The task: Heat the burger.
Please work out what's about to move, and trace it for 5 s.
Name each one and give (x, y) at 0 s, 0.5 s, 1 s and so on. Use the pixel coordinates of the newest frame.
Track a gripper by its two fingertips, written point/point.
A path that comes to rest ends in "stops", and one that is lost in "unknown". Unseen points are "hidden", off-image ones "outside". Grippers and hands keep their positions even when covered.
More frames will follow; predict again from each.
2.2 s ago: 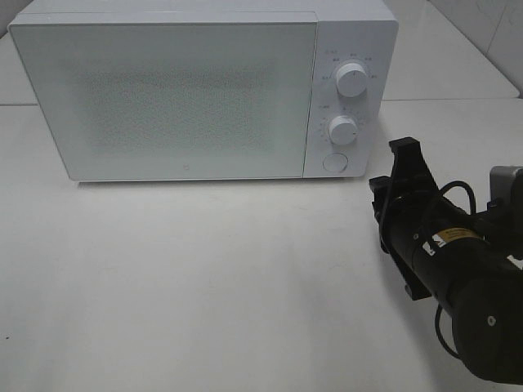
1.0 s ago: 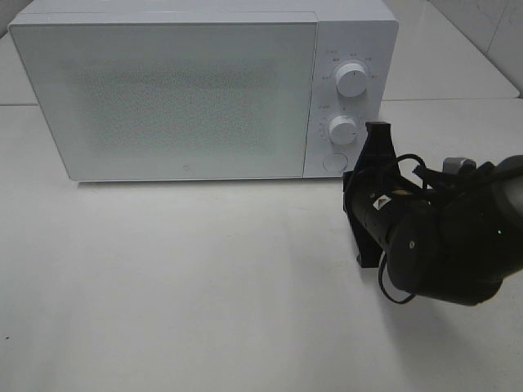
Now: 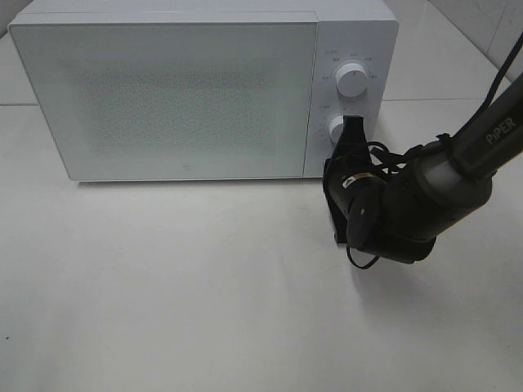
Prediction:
white microwave door: (172, 100) (172, 100) (172, 100) (168, 108) (143, 145) (99, 177) (93, 179) (87, 181) stops
right gripper: (334, 163)/(337, 167) (334, 162)/(337, 166) (334, 161)/(337, 165) (334, 160)/(337, 164) (333, 160)/(336, 164) (332, 161)/(334, 166) (326, 169)/(329, 174) (321, 176)/(324, 181) (294, 173)/(320, 234) (335, 257)/(371, 280) (351, 248)/(385, 258)

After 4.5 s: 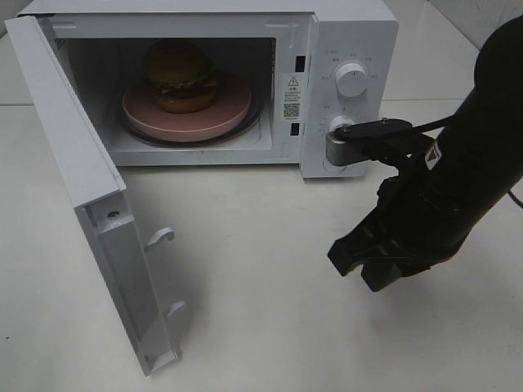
right gripper: (335, 257)/(371, 280) (351, 248)/(385, 258) (368, 239)/(399, 236) (384, 230)/(413, 214) (361, 214)/(390, 204) (333, 197)/(360, 192) (287, 183)/(308, 173) (259, 169)/(278, 156) (232, 167)/(244, 145) (212, 154)/(217, 126) (199, 145)/(201, 114)

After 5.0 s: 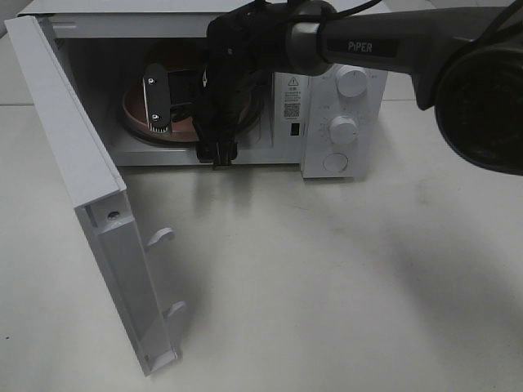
pink plate: (187, 105) (186, 108) (186, 111) (185, 107) (185, 97) (181, 115) (182, 123) (177, 125) (194, 130) (202, 140) (221, 153)
burger: (181, 76) (182, 77) (184, 78) (185, 75) (188, 68) (180, 85) (179, 90) (172, 93) (187, 98) (194, 105) (214, 111)
right gripper: (199, 145)/(201, 114) (195, 136)/(196, 120) (193, 131)/(193, 124) (192, 128)/(192, 121) (189, 119)/(189, 113) (188, 135)/(186, 127) (197, 143)/(194, 136) (195, 146)/(192, 139) (216, 153)/(212, 145) (232, 167)/(228, 158) (259, 184)/(255, 175)

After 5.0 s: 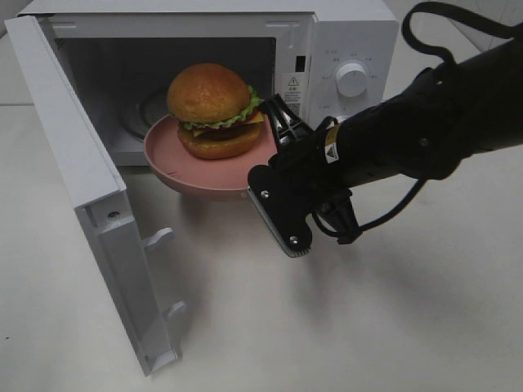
pink plate: (221, 153) (263, 164) (332, 194) (413, 210) (475, 187) (521, 165) (521, 159) hidden hidden hidden hidden
burger: (214, 111) (257, 118) (318, 140) (393, 152) (465, 133) (521, 118) hidden hidden hidden hidden hidden
right gripper: (259, 184)/(255, 175) (314, 213)/(307, 201) (389, 253)/(383, 239) (463, 281)/(456, 265) (503, 272)/(498, 253) outside outside outside outside outside outside

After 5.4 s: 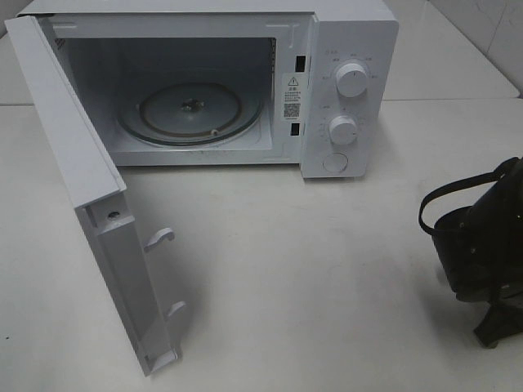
right gripper: outside (513, 332)/(507, 318) (504, 313)/(464, 269) (508, 295)/(463, 266) outside outside outside outside outside outside outside

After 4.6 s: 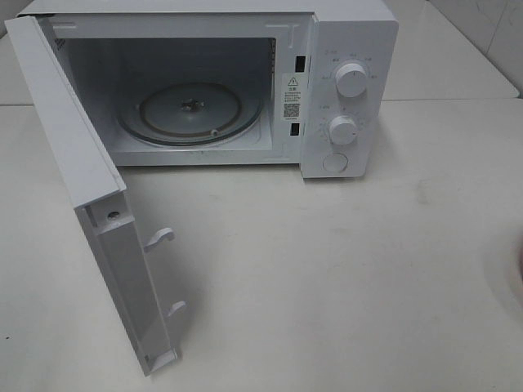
white microwave door: (87, 181) (87, 181) (87, 181) (87, 181) (87, 181) (87, 181) (104, 172) (142, 149) (160, 130) (169, 109) (171, 101)
left gripper: outside outside outside outside outside outside (39, 136)/(37, 191) (93, 131)/(105, 174) (144, 123)/(175, 156) (183, 99)/(222, 121) (222, 95)/(264, 115)

